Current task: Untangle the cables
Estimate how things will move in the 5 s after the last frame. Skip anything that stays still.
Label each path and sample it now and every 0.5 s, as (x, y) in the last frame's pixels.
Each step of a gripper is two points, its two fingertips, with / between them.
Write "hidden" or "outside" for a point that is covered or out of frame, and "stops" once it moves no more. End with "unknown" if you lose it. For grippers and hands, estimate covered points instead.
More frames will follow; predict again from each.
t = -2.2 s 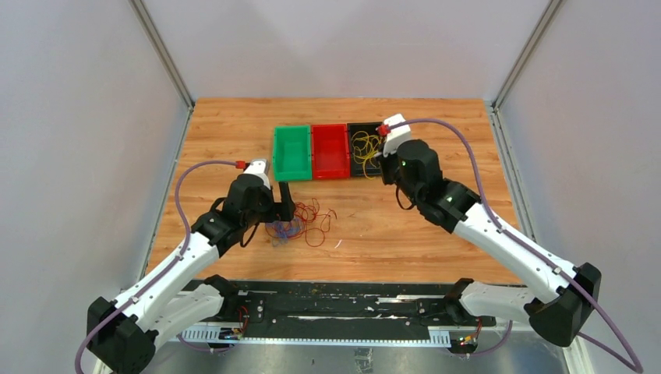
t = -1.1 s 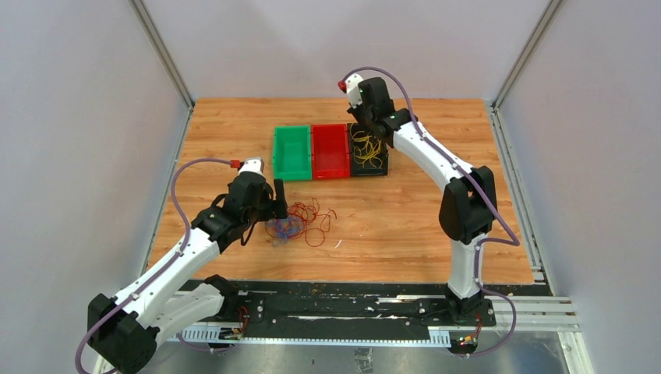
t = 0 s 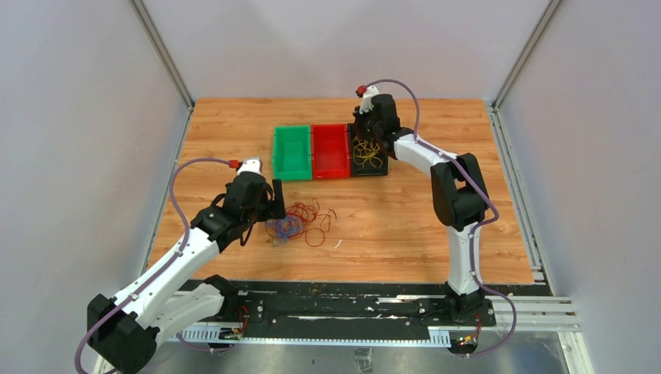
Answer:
red cable: (311, 218) (311, 218) (311, 218) (311, 218) (311, 218) (311, 218) (311, 218) (312, 218) (329, 195) (346, 172) hidden
red cable: (302, 218) (302, 218) (302, 218) (302, 218) (302, 218) (302, 218) (302, 218) (303, 218) (283, 209) (255, 205) (250, 215)
red cable: (299, 226) (299, 226) (299, 226) (299, 226) (299, 226) (299, 227) (301, 227) (304, 226) (281, 215) (251, 209) (245, 219)
blue cable: (284, 229) (284, 229) (284, 229) (284, 229) (284, 229) (285, 229) (287, 229) (290, 228) (269, 224) (241, 223) (240, 224)
robot's left gripper: (252, 206)/(283, 204) (251, 207)/(282, 204) (251, 206)/(281, 204) (250, 206)/(281, 203) (250, 205)/(281, 203) (252, 208)/(281, 201) (273, 218)/(295, 212) (287, 220)/(288, 220) (262, 199)/(263, 199) (228, 199)/(228, 199) (216, 202)/(217, 202)
robot's right gripper: (354, 127)/(354, 127) (358, 133)/(358, 133) (358, 140)/(358, 140) (362, 139)/(367, 137) (358, 133)/(376, 129) (338, 161)/(360, 143) (331, 228)/(333, 204) (330, 216)/(330, 216) (373, 171)/(373, 171) (466, 147)/(466, 147) (498, 144)/(498, 144)

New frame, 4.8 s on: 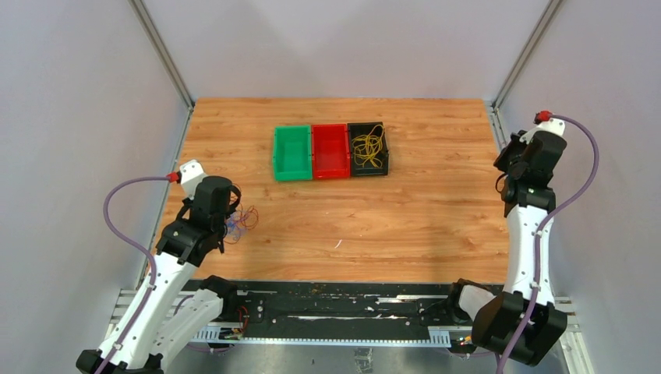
red cable: hidden (430, 159) (412, 155) (350, 156) (346, 123) (329, 109) (328, 125) (330, 145) (330, 153) stops
red cable: (243, 218) (265, 210) (293, 215) (295, 220) stops
red cable: (239, 220) (260, 216) (288, 221) (290, 228) stops
blue cable: (233, 225) (255, 221) (280, 224) stops
robot's left gripper: (216, 202)/(217, 201) (250, 197)/(250, 197) (278, 207)/(281, 206) (264, 206)/(291, 202) (253, 208)/(282, 203) (246, 209)/(276, 203) stops
robot's right gripper: (505, 150)/(505, 150) (472, 126)/(472, 126) (416, 115)/(416, 115) (375, 111)/(375, 111) (352, 88)/(352, 88) (339, 76)/(339, 76) (335, 94)/(335, 94) (327, 127)/(327, 127) (327, 143)/(327, 143) (326, 148)/(326, 148) (320, 140)/(330, 130)

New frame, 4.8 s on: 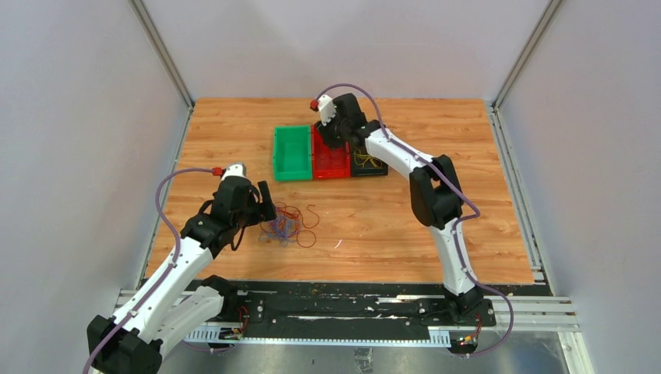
red cable: (295, 220) (295, 220) (295, 220) (295, 218) (308, 200) (325, 180) (333, 178) (343, 168) (352, 155) (369, 140) (374, 163)
red cable: (290, 228) (290, 228) (290, 228) (291, 227) (291, 211) (291, 198) (288, 207) (297, 213) (306, 216) (299, 216) (289, 202)
blue cable: (280, 228) (280, 228) (280, 228) (280, 229) (285, 215) (290, 203) (287, 210) (291, 214) (297, 215) (289, 214) (281, 203)
robot's left gripper: (244, 213)/(273, 206) (251, 215)/(280, 209) (263, 215)/(290, 209) (273, 217)/(280, 215) (263, 210)/(263, 210) (274, 184)/(274, 184) (277, 188)/(279, 187) (270, 210)/(284, 208) (286, 207)/(311, 209) (298, 207)/(298, 207) (267, 197)/(268, 196)
robot's right gripper: (323, 143)/(329, 138) (319, 160)/(338, 140) (306, 217)/(319, 199) (314, 215)/(314, 215) (365, 172)/(365, 172) (407, 148)/(407, 148) (402, 131)/(402, 131) (394, 108)/(394, 108) (395, 83)/(395, 83) (417, 51)/(417, 51) (463, 96)/(463, 96)

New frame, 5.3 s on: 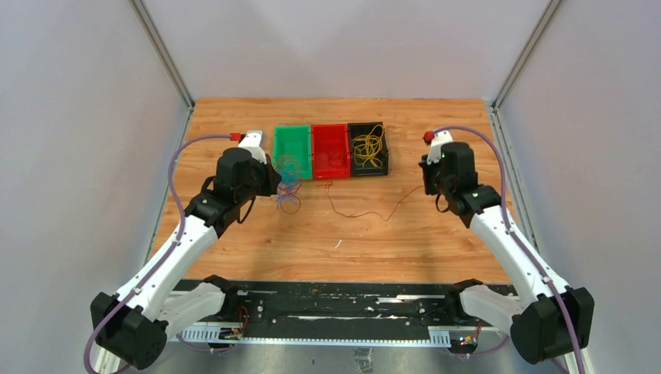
red cable: (362, 206) (351, 210) (344, 214) (342, 213) (344, 208) (351, 202) (360, 163) (369, 117) (359, 92) (335, 81) (322, 78)
red cable: (289, 185) (297, 183) (303, 185) (305, 197) (304, 222) (303, 226) stops
blue cable: (287, 189) (295, 187) (302, 191) (304, 204) (302, 228) stops
robot's left gripper: (280, 177)/(280, 177) (294, 178)/(294, 178) (300, 180)/(301, 180) (290, 180)/(291, 180) (274, 212)/(301, 213) (299, 201)/(300, 201) (279, 209)/(279, 209) (284, 220)/(285, 219) (270, 214)/(297, 212) (246, 201)/(276, 195) (241, 202)/(271, 196)
robot's right gripper: (425, 176)/(427, 176) (388, 188)/(413, 171) (324, 208)/(332, 187) (324, 194)/(324, 194) (324, 187)/(324, 187) (330, 183)/(330, 183) (417, 126)/(417, 126) (397, 61)/(397, 61) (344, 38)/(344, 38) (324, 38)/(324, 38) (319, 30)/(319, 30)

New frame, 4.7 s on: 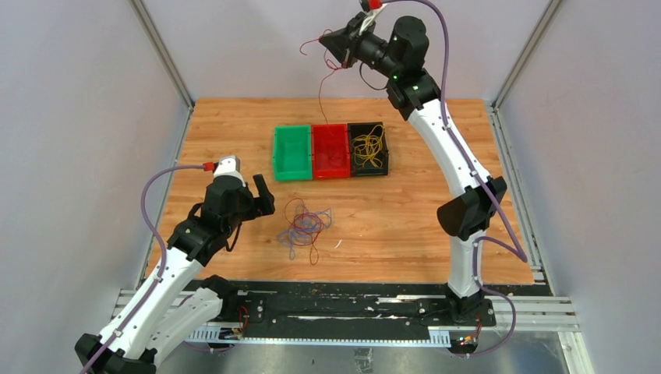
red cable: (325, 76) (320, 78) (319, 101) (326, 123) (329, 135) (330, 143) (330, 150) stops
robot's right gripper: (321, 38)/(321, 38) (317, 36)/(317, 36) (319, 67)/(319, 67) (325, 94)/(325, 94) (334, 107)/(334, 107) (328, 129)/(328, 129) (328, 133)/(328, 133) (336, 134)/(336, 134) (332, 134)/(332, 134) (329, 141)/(329, 141) (328, 143)/(329, 141)

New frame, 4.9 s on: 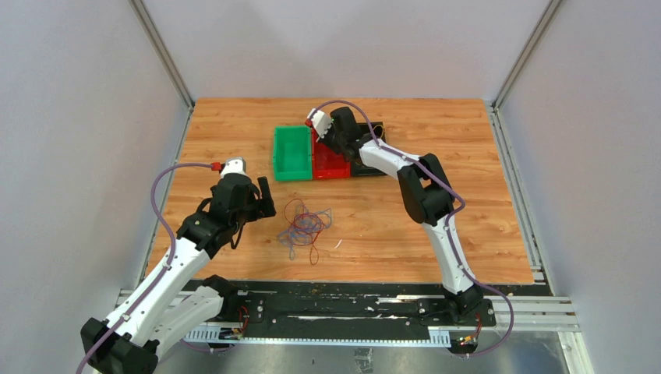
red cable: (305, 227) (305, 227) (305, 227) (305, 227) (305, 227) (305, 227) (310, 222) (319, 213) (333, 205) (359, 196) (400, 196)
blue cable: (303, 229) (303, 229) (303, 229) (303, 229) (303, 229) (303, 229) (306, 227) (311, 223) (315, 222) (290, 205) (250, 193)
robot's left gripper: (241, 207)/(272, 201) (241, 206)/(272, 201) (245, 208)/(275, 202) (259, 218)/(287, 211) (260, 220)/(286, 211) (258, 226)/(284, 217) (269, 231)/(294, 223) (281, 230)/(302, 223) (295, 229)/(300, 228) (285, 203)/(286, 203) (227, 182)/(228, 182)
robot's right gripper: (329, 142)/(329, 142) (322, 143)/(330, 132) (323, 140)/(341, 117) (311, 210)/(317, 188) (299, 218)/(302, 202) (297, 215)/(297, 213) (302, 210)/(302, 210) (317, 173)/(317, 173) (342, 151)/(342, 151) (380, 150)/(380, 150) (439, 139)/(439, 139)

